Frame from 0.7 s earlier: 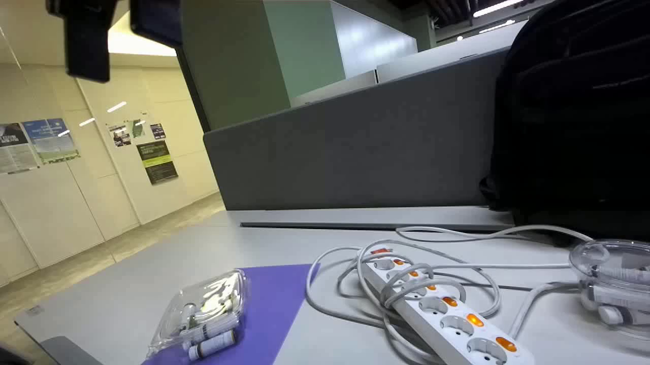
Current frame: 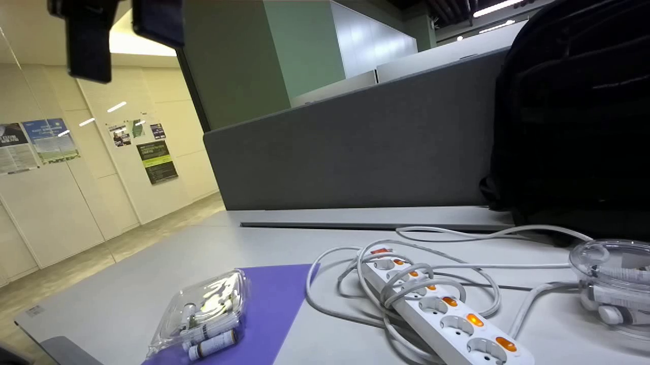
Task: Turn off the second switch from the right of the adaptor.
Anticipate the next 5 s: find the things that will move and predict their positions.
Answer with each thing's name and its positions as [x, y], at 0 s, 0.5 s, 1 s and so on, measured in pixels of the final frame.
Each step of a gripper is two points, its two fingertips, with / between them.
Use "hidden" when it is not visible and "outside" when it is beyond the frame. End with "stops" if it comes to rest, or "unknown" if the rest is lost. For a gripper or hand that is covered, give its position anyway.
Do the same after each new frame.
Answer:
gripper: [162, 43]/[94, 78] [169, 43]/[100, 78] [321, 43]/[241, 77] [402, 80]/[330, 101] [426, 102]/[357, 117] [455, 134]/[382, 144] [496, 203]/[440, 202] [485, 251]/[469, 250] [494, 279]/[494, 279] [492, 276]/[491, 276] [479, 300]/[478, 300]

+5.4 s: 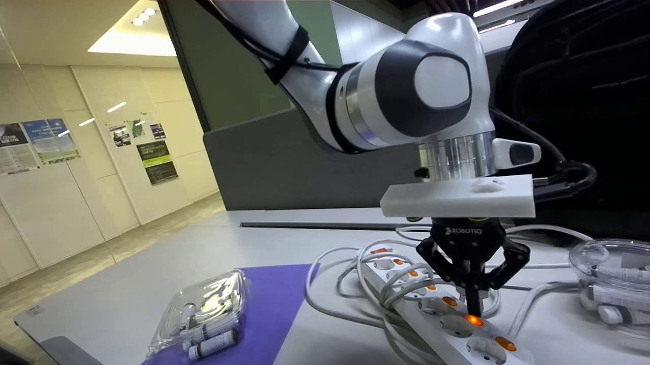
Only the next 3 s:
gripper: [479, 314]/[478, 314] [479, 320]/[478, 320] [481, 320]/[480, 320] [480, 316]/[479, 316] [477, 315]/[476, 315] [456, 307]/[455, 307] [467, 277]/[440, 276]

